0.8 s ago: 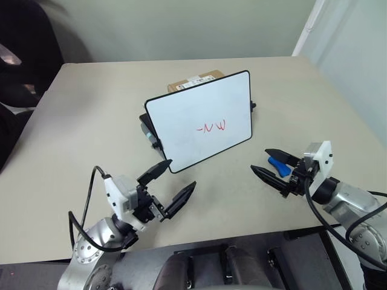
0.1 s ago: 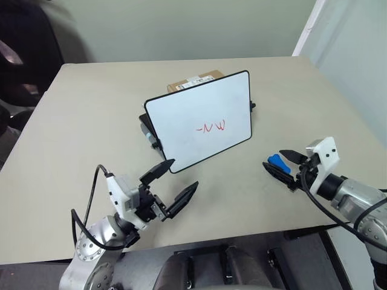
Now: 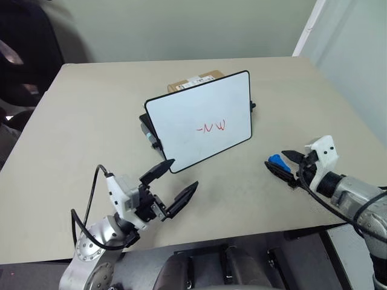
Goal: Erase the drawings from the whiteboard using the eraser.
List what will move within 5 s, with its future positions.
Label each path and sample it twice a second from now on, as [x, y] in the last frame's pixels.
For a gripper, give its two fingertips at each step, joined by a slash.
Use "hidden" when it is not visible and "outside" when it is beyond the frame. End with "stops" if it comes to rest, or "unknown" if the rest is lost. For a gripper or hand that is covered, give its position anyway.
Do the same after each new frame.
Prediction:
blue whiteboard eraser: [279, 166] [279, 166] [281, 166] [274, 156] [257, 147] [239, 138] [218, 115] [224, 138] [222, 123] [221, 138] [228, 131]
left gripper: [175, 159]/[198, 181] [174, 161]/[197, 182] [174, 161]/[198, 182] [173, 161]/[198, 182] [171, 162]/[196, 182] [168, 163]/[193, 182] [168, 162]/[194, 182] [167, 164]/[193, 184] [164, 163]/[190, 183] [164, 161]/[190, 181] [165, 158]/[191, 179]
right gripper: [281, 152]/[264, 162] [287, 159]/[271, 166] [286, 162]/[275, 167] [278, 155]/[270, 158] [261, 145]/[253, 150] [243, 135]/[236, 141] [222, 113]/[215, 118] [228, 135]/[221, 140] [226, 120]/[219, 125] [225, 135]/[218, 141] [231, 128]/[224, 134]

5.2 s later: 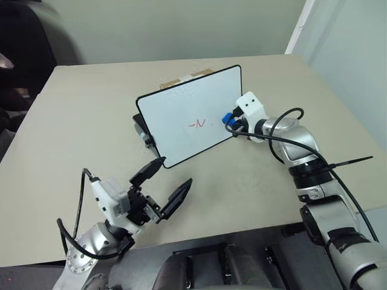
blue whiteboard eraser: [232, 123] [209, 132] [237, 125] [209, 123] [181, 130] [195, 132] [201, 130] [198, 125] [217, 120] [222, 115] [206, 112]
right gripper: [235, 120]/[229, 126] [212, 129]/[206, 135] [239, 122]/[233, 128] [212, 120]/[206, 127] [184, 127]/[178, 133] [199, 129]/[193, 135] [205, 127]/[198, 133] [202, 122]/[196, 128] [220, 117]/[214, 123] [225, 112]/[218, 118] [210, 109]/[203, 115]

